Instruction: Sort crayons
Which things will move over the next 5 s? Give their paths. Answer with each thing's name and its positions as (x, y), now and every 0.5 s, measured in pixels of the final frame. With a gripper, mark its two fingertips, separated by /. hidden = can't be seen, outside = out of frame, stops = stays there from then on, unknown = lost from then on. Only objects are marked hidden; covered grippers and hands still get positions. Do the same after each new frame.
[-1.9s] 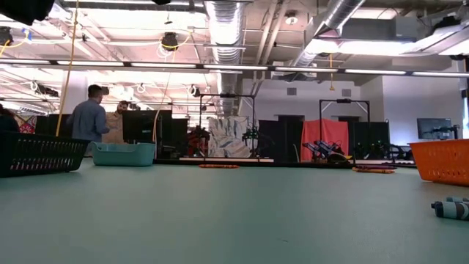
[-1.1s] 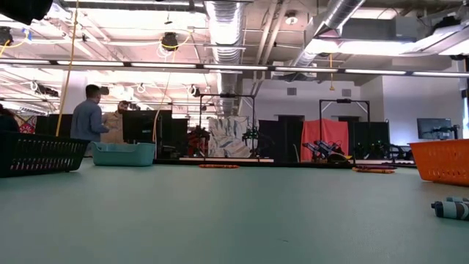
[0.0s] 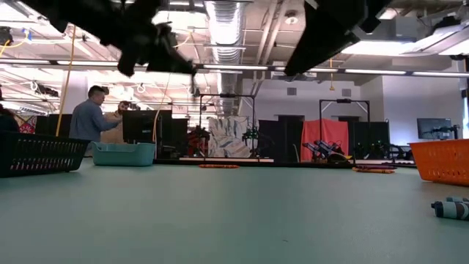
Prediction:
green crayon: (193, 83) (150, 114) (130, 131) hidden hidden hidden hidden hidden hidden hidden hidden
robot's left gripper: (199, 69)/(199, 69) (155, 107)/(155, 107) (136, 131)/(136, 131) (134, 135)/(133, 141) (159, 104)/(160, 109) (177, 88)/(175, 88) (190, 79)/(184, 77) (195, 89)/(187, 87) (196, 86)/(189, 84) (195, 80)/(186, 76) (189, 71)/(178, 65)
robot's right gripper: (288, 72)/(297, 68) (309, 105)/(316, 97) (313, 103)/(320, 97) (348, 100)/(352, 95) outside outside outside outside outside outside outside

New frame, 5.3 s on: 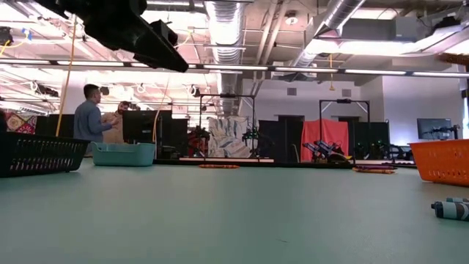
orange crayon: (455, 59) (452, 79) (456, 108) (462, 128) hidden hidden hidden hidden hidden hidden hidden
robot's left gripper: (188, 65)/(175, 57) (193, 99)/(171, 95) (207, 94)/(179, 93) (190, 67)/(150, 61) (182, 63)/(137, 55) (178, 70)/(133, 65) (178, 70)/(133, 64) (184, 66)/(142, 60) (190, 59)/(151, 51) (191, 58)/(151, 49) (189, 62)/(149, 53)
robot's right gripper: outside (456, 74)/(456, 74) outside outside outside outside outside outside outside outside outside

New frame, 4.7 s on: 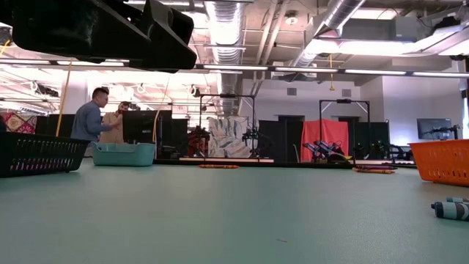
orange crayon: hidden hidden hidden (465, 96) (462, 103) (459, 111) (457, 117) hidden hidden hidden hidden
robot's left gripper: (191, 58)/(151, 49) (187, 67)/(146, 60) (184, 71)/(142, 65) (182, 75)/(140, 69) (180, 79)/(137, 75) (176, 86)/(132, 84) (176, 87)/(132, 84) (172, 92)/(129, 90) (177, 83)/(134, 79) (181, 75)/(139, 68) (186, 64)/(145, 54)

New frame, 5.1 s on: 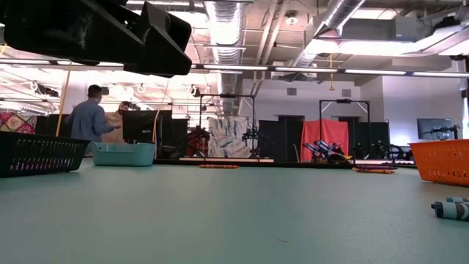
orange crayon: hidden hidden hidden hidden hidden (460, 97) (458, 119) (461, 133) hidden hidden hidden
robot's left gripper: (186, 64)/(145, 54) (185, 66)/(144, 56) (184, 68)/(143, 59) (185, 69)/(144, 61) (185, 69)/(145, 61) (185, 70)/(144, 62) (180, 81)/(138, 76) (182, 81)/(143, 76) (193, 60)/(156, 50) (258, 52)/(236, 41) (375, 105)/(371, 102)
robot's right gripper: outside outside outside outside outside outside outside outside outside (450, 105)/(452, 106) outside

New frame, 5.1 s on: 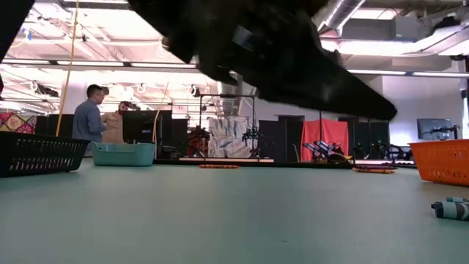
green crayon: (458, 201) (458, 201) (458, 201) hidden (462, 198) (453, 195) (443, 193) (428, 192) (399, 189) (364, 185) (329, 181)
robot's left gripper: (398, 108)/(397, 105) (464, 151)/outside (456, 179)/outside (447, 187)/(461, 192) (447, 182)/(461, 189) (438, 177)/(450, 186) (435, 160)/(442, 164) (420, 167)/(426, 174) (388, 192)/(389, 200) (383, 207)/(383, 208) (352, 191)/(352, 191)
robot's right gripper: outside outside outside outside outside outside outside outside (461, 199)/(450, 194) (465, 198)/(453, 193) (456, 124)/(445, 125)

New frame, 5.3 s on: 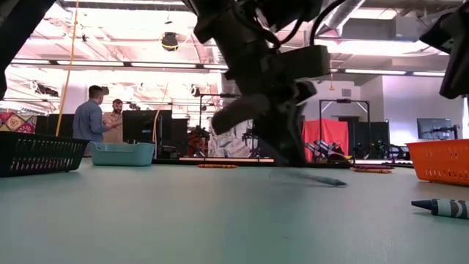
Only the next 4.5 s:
green crayon: (308, 178) (310, 178) (298, 178) (274, 170) (246, 157) (199, 109) (149, 102) hidden hidden hidden
robot's left gripper: (309, 166)/(308, 166) (289, 163)/(288, 163) (302, 179)/(298, 184) (295, 185)/(295, 186) (254, 161)/(254, 161) (208, 113)/(208, 113) (156, 103)/(156, 103) (134, 125)/(134, 125) (129, 133)/(128, 135) (148, 123)/(149, 125)
robot's right gripper: (459, 90)/(448, 93) outside/(457, 89) (466, 81)/(454, 85) (458, 80)/(447, 84) (459, 80)/(447, 84) outside/(460, 76) (461, 68)/(449, 72) (451, 63)/(440, 68) (449, 46)/(438, 54) (412, 37)/(405, 44)

